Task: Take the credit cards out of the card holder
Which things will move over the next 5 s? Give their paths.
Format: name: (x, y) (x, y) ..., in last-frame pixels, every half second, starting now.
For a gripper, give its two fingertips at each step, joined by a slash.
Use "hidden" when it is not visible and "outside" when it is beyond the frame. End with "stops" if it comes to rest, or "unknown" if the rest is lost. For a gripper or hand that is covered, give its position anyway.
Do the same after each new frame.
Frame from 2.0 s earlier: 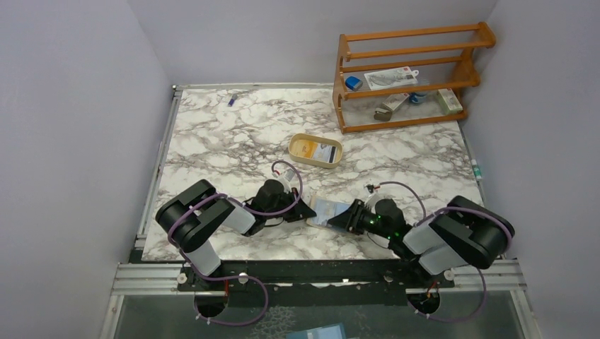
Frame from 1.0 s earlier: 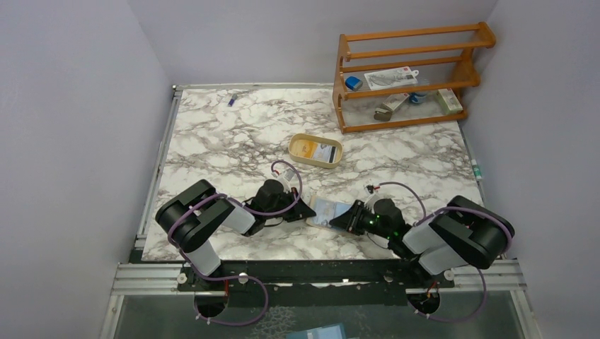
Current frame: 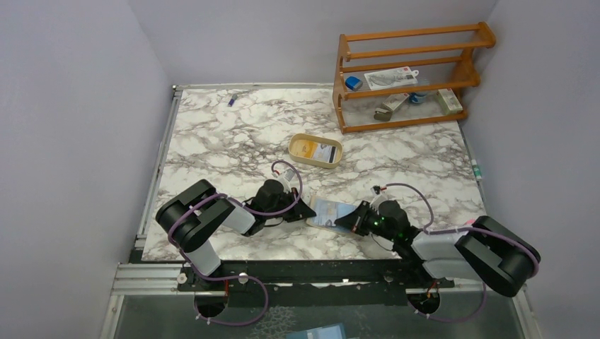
grey credit card: (336, 215) (335, 216) (334, 216) (334, 216) (336, 217) (341, 217) (342, 182) (332, 155) (325, 145) (324, 147) (324, 150)
robot's right gripper: (336, 220)/(336, 220) (335, 217)/(341, 220) (330, 213)/(337, 217) (332, 218)/(332, 218) (337, 219)/(337, 219) (348, 220)/(348, 220) (343, 187)/(343, 187) (337, 145)/(337, 145) (329, 144)/(329, 144) (329, 146)/(329, 146) (330, 150)/(330, 150)

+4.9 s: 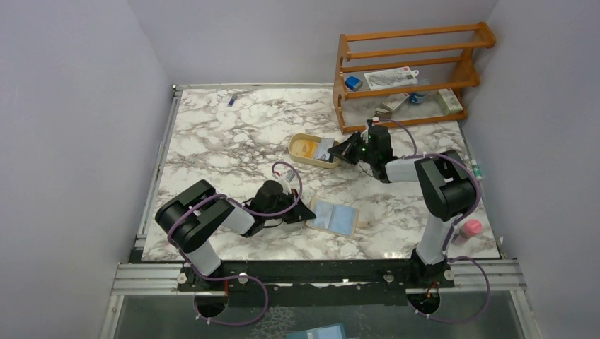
robot's left gripper: (315, 215)/(315, 215) (315, 216)/(315, 216) (315, 215)/(315, 215) (315, 215)/(315, 215) (315, 211)/(325, 208) (308, 209)/(314, 207) (310, 210)/(310, 210) stops
robot's right gripper: (330, 150)/(330, 150) (330, 147)/(335, 152) (332, 138)/(341, 143) (341, 164)/(352, 166) (331, 212)/(341, 214) (332, 215)/(338, 217) (331, 215)/(338, 217) (328, 214)/(336, 217) (325, 211)/(333, 214) (321, 204)/(329, 207) (308, 207)/(315, 210)

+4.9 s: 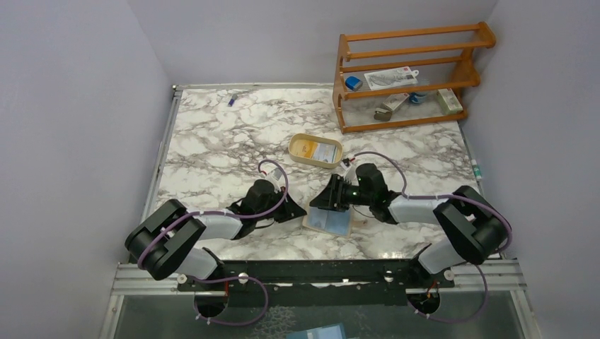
tan card holder with blue sleeves: (328, 218) (326, 219) (324, 212) stops
robot's left gripper: (307, 212)/(307, 212) (305, 212)/(305, 212) (305, 210)/(305, 210) (306, 199)/(306, 199) (304, 201)/(304, 201) (303, 202)/(303, 202) (302, 203)/(302, 203) stops
robot's right gripper: (310, 204)/(317, 206) (306, 210)/(313, 213) (311, 205)/(322, 207) (317, 201)/(330, 202) (314, 200)/(327, 201) (308, 204)/(321, 204) (302, 205)/(316, 205) (304, 208)/(318, 207) (306, 210)/(320, 208) (315, 205)/(330, 202) (326, 205)/(343, 202)

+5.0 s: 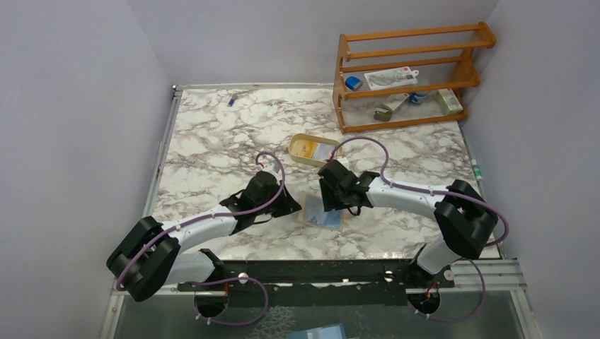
tan card holder with blue sleeves: (322, 212) (323, 214) (349, 211) stops
robot's left gripper: (301, 206)/(301, 206) (301, 206)/(301, 206) (300, 206)/(300, 206) (300, 207)/(300, 207) (303, 208)/(303, 208) (318, 205)/(318, 205) (331, 210)/(331, 210) (332, 214)/(332, 214) (331, 214)/(334, 213) (327, 214)/(331, 213) (337, 209)/(340, 208)
robot's right gripper: (327, 205)/(343, 203) (344, 211)/(361, 210) (357, 196)/(375, 199) (348, 195)/(365, 196) (349, 199)/(363, 200) (353, 206)/(361, 207) (355, 206)/(355, 206) stops

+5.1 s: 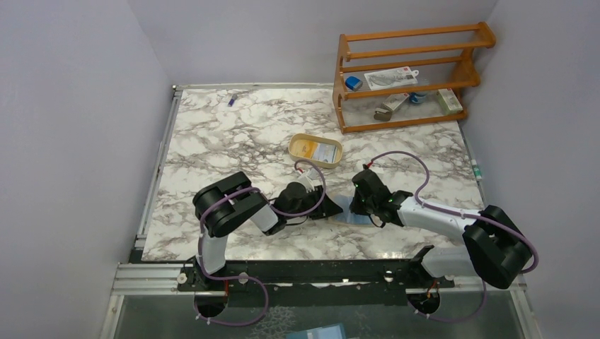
robot's left gripper: (338, 210)/(342, 209) (332, 213)/(334, 213) (332, 213)/(332, 213) (331, 214)/(331, 214) (330, 213)/(330, 213) (330, 213)/(330, 213) (329, 214)/(329, 214) (326, 214)/(326, 214) stops
robot's right gripper: (351, 207)/(351, 207) (351, 207)/(351, 207) (345, 206)/(351, 206) (336, 197)/(350, 197) (338, 203)/(350, 203) (334, 202)/(348, 201) (336, 203)/(342, 203) (338, 203)/(338, 203) (336, 203)/(336, 203) (331, 203)/(338, 203) (331, 203)/(336, 202)

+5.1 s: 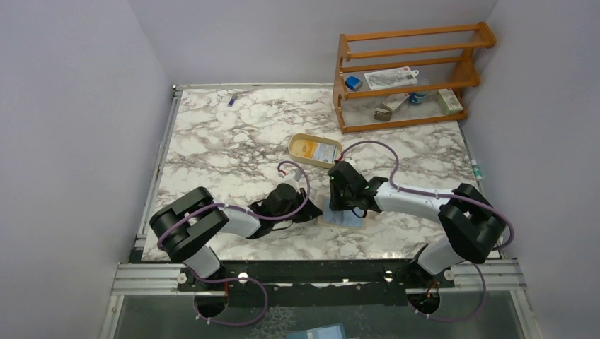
tan card holder with blue sleeves: (342, 213) (338, 210) (333, 204) (327, 196) (324, 203) (326, 209) stops
robot's left gripper: (322, 211)/(322, 211) (319, 204)/(319, 204) (314, 192)/(314, 192) (314, 185)/(314, 185) (305, 203)/(305, 203) stops
robot's right gripper: (331, 205)/(337, 205) (339, 208)/(347, 207) (346, 197)/(356, 197) (336, 201)/(347, 200) (321, 195)/(331, 194) (317, 202)/(327, 200) (307, 200)/(324, 194) (312, 201)/(321, 197) (318, 201)/(322, 199) (331, 202)/(331, 202) (338, 213)/(359, 209)

